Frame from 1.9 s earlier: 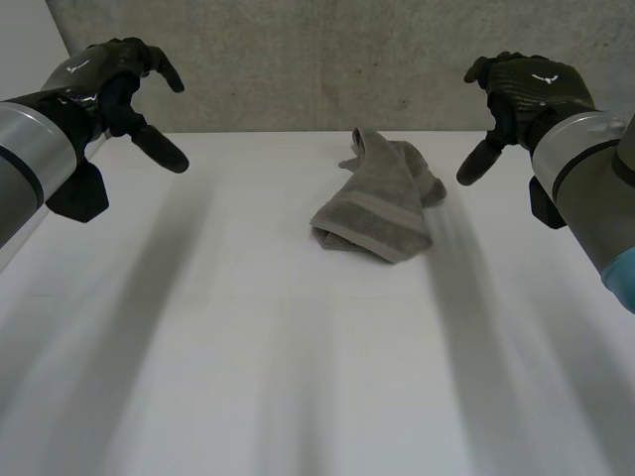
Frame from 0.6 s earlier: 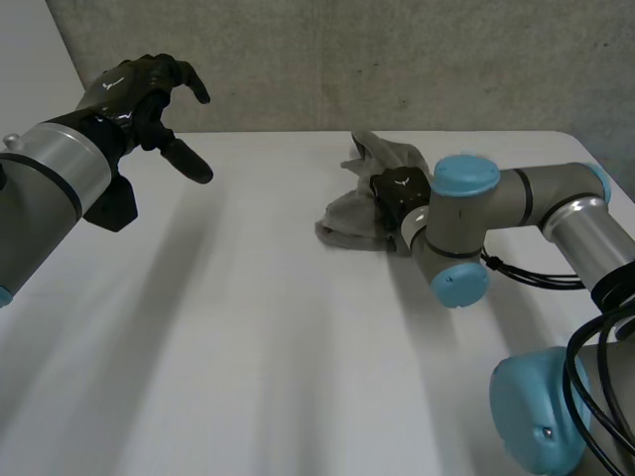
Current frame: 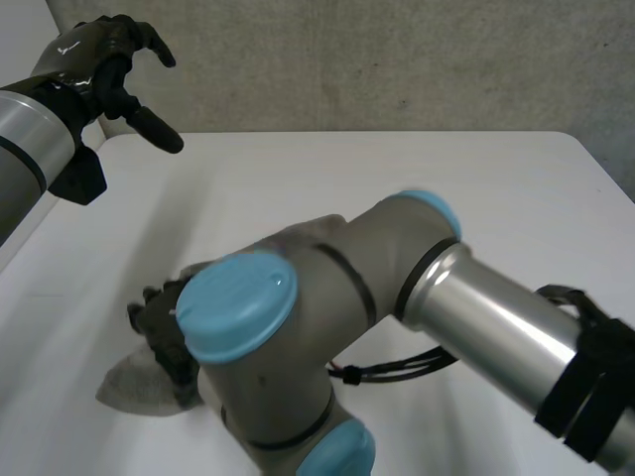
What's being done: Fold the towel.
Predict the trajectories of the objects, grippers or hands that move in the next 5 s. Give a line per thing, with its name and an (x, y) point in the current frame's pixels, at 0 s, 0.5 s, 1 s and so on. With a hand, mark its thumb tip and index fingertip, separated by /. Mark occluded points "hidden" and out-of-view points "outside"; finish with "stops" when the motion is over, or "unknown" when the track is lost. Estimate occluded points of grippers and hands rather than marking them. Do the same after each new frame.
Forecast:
gray towel: (226, 325) (226, 325) (233, 315) (253, 168) (275, 187) (284, 262) (285, 262) (286, 263) (286, 263) (286, 267) (296, 277)
left robot hand: (178, 148)/(172, 64) (185, 260)/(187, 191) (193, 294)/(198, 254) (189, 177)/(199, 143) (186, 222)/(206, 160) (187, 311)/(209, 245) (181, 310)/(196, 277) (179, 311)/(192, 286) (178, 327)/(188, 278) (175, 324)/(183, 290) (176, 324)/(186, 298)
right robot hand: (185, 401)/(134, 325) (279, 306)/(245, 236) (312, 250)/(286, 202) (325, 163)/(293, 120) (369, 217)/(315, 160) (377, 253)/(331, 189) (375, 215)/(349, 173) (388, 239)/(357, 198) (388, 273)/(350, 213) (398, 288)/(366, 253) (425, 318)/(375, 264)

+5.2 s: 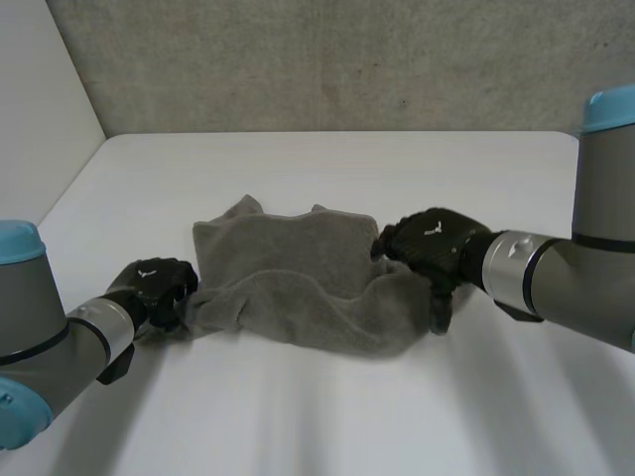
gray towel: (303, 283) (303, 283) (308, 281) (304, 173) (295, 135) (292, 193) (310, 229) (316, 230) (318, 213) (328, 213) (328, 229)
left robot hand: (177, 325)/(189, 299) (186, 341)/(195, 292) (171, 299)/(180, 279) outside outside (145, 207)/(154, 185) (146, 258)/(150, 232) (141, 251)/(145, 227) (117, 222)/(126, 193) (104, 194)/(117, 158) (131, 197)/(146, 158)
right robot hand: (439, 331)/(375, 257) (435, 296)/(399, 270) (472, 290)/(438, 258) outside outside (444, 229)/(414, 198) (462, 304)/(431, 263) (474, 305)/(448, 259) (524, 236)/(497, 202) (564, 194)/(528, 157) (534, 200)/(503, 154)

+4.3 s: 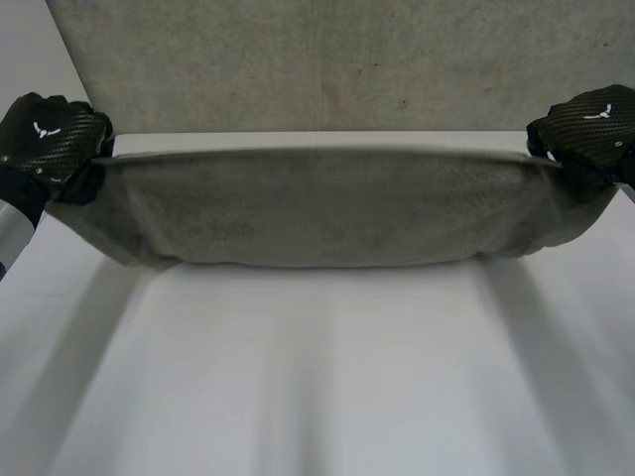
gray towel: (327, 206) (328, 223) (329, 239) (329, 256) (329, 256) (328, 256) (403, 267) (358, 274) (342, 275) (336, 273) (327, 270)
left robot hand: (93, 192)/(105, 159) (120, 196)/(134, 158) (148, 200)/(163, 157) (175, 203)/(192, 157) (162, 240)/(178, 194) (148, 276)/(165, 232) (147, 285)/(162, 238) (168, 256)/(179, 205) (237, 263)/(253, 210) (241, 273)/(252, 221) (226, 280)/(228, 230)
right robot hand: (575, 191)/(538, 158) (546, 197)/(513, 155) (516, 203)/(487, 153) (486, 209)/(462, 151) (499, 248)/(476, 199) (511, 286)/(489, 248) (604, 243)/(579, 205) (338, 282)/(309, 247) (375, 286)/(339, 224) (413, 302)/(380, 239) (425, 325)/(398, 270)

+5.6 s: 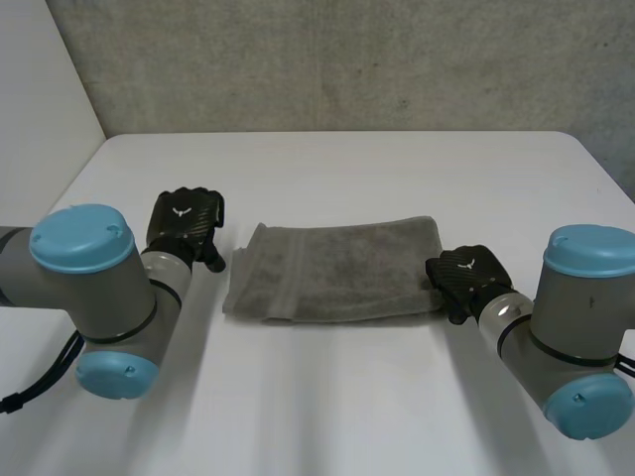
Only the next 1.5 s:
gray towel: (333, 272) (352, 276) (308, 288) (308, 290)
left robot hand: (219, 268)/(220, 226) (205, 224)/(202, 170) (199, 218)/(195, 158) (247, 303)/(252, 241)
right robot hand: (455, 319)/(434, 284) (458, 254)/(434, 216) (270, 345)/(225, 288) (335, 332)/(308, 259)

